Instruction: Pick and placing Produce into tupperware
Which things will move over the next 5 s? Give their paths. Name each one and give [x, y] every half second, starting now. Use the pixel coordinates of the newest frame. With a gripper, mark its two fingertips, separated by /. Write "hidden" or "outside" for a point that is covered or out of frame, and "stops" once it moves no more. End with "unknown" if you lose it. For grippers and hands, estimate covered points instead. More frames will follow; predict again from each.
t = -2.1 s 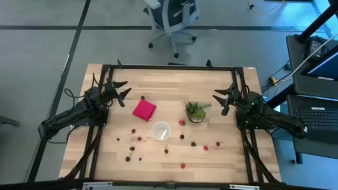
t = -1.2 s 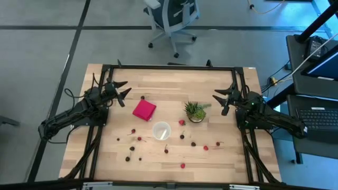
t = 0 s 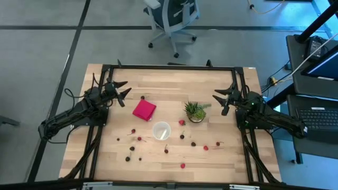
robot's left gripper: [128, 82]/[131, 88] [128, 82]/[131, 88] [128, 82]/[131, 88] [128, 82]/[131, 88] [128, 82]/[131, 88] [127, 80]/[130, 85] [132, 88]/[135, 93] [137, 88]/[140, 93] [141, 92]/[144, 97] [141, 94]/[144, 99] [141, 95]/[144, 100]

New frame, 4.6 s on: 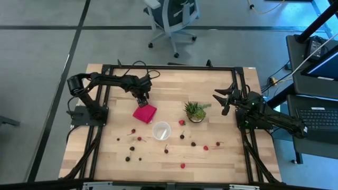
blackberry: hidden hidden hidden hidden [169, 110] [189, 133] [189, 139] stops
robot's left gripper: [141, 95]/[144, 100] [141, 95]/[144, 100] [143, 95]/[144, 98] [145, 91]/[146, 93] [157, 111]/[157, 111] [157, 110]/[157, 110] [156, 103]/[156, 103] [151, 107]/[151, 112] [149, 118]/[149, 126] [138, 127]/[138, 133] [134, 128]/[136, 134]

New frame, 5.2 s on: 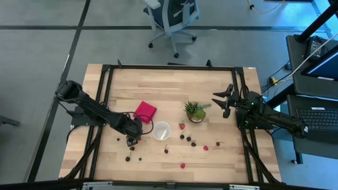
robot's left gripper: [133, 129]/[135, 135] [133, 129]/[135, 134] [133, 131]/[134, 132] [140, 129]/[140, 130] [159, 123]/[159, 125] [162, 129]/[162, 131] [162, 129]/[162, 131] [162, 129]/[162, 132] [157, 125]/[156, 131] [144, 133]/[144, 139] [143, 135]/[143, 140]

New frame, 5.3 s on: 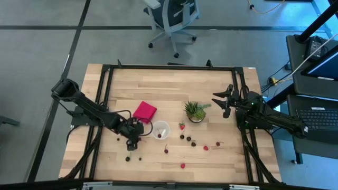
red cherry: [139, 139] hidden hidden hidden hidden hidden hidden hidden hidden [156, 132] [156, 132]
robot's left gripper: [141, 134]/[141, 140] [142, 137]/[142, 141] [141, 138]/[141, 141] [142, 139]/[142, 140] [156, 132]/[156, 133] [163, 130]/[163, 131] [162, 130]/[162, 132] [162, 130]/[162, 132] [159, 125]/[158, 132] [142, 134]/[142, 141] [136, 145]/[137, 151]

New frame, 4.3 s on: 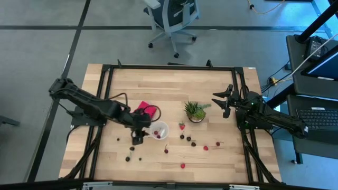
robot's left gripper: [149, 128]/[149, 135] [138, 143]/[139, 149] [133, 146]/[135, 152] [131, 145]/[133, 151] [131, 144]/[132, 150] [132, 145]/[133, 148] [137, 141]/[137, 144] [152, 130]/[152, 133] [160, 128]/[160, 131] stops

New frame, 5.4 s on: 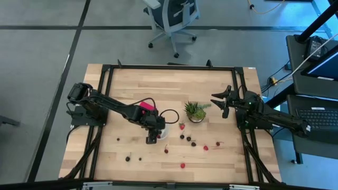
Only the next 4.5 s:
robot's left gripper: [160, 128]/[160, 133] [148, 126]/[148, 133] [129, 129]/[131, 136] [116, 135]/[121, 139] [116, 138]/[121, 141] [117, 139]/[119, 140] [118, 139]/[119, 140] [128, 136]/[129, 137] [149, 126]/[149, 127] [159, 128]/[159, 130]

